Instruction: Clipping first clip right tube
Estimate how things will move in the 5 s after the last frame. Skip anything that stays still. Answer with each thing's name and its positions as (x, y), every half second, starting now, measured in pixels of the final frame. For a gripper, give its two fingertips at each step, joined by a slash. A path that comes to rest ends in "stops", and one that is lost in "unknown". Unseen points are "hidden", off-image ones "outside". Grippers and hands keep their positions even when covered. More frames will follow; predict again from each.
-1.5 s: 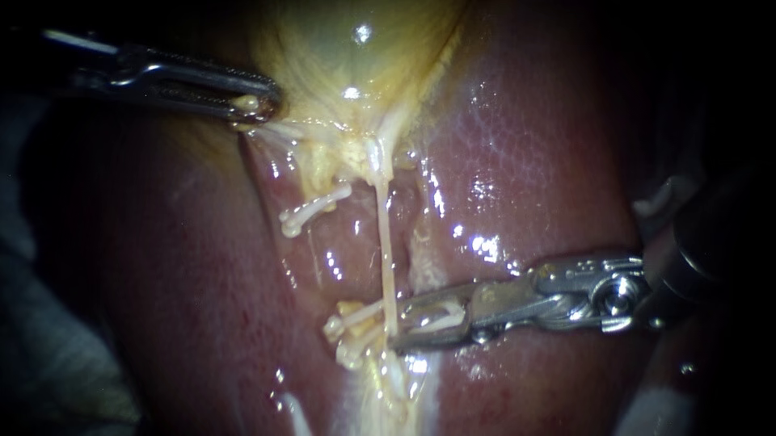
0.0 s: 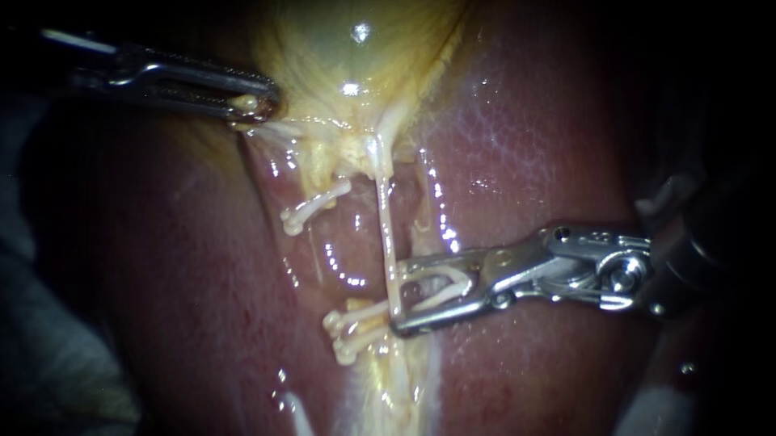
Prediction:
white surgical clip: (436, 287) (409, 294) (392, 297) (409, 299) (436, 298) (416, 302) (396, 310) (390, 321) (391, 330) (385, 321) (380, 314)
thin pale tissue tube: (389, 252) (373, 252) (364, 252) (377, 252) (389, 252) (387, 252) stops
right gripper: (395, 326)/(398, 266) (363, 330)/(367, 271) (347, 329)/(352, 274) (366, 334)/(369, 277) (398, 334)/(401, 280) (377, 339)/(379, 283) (357, 345)/(358, 290) (351, 358)/(351, 301) (351, 365)/(350, 313) (343, 345)/(341, 315) (337, 328)/(333, 316)

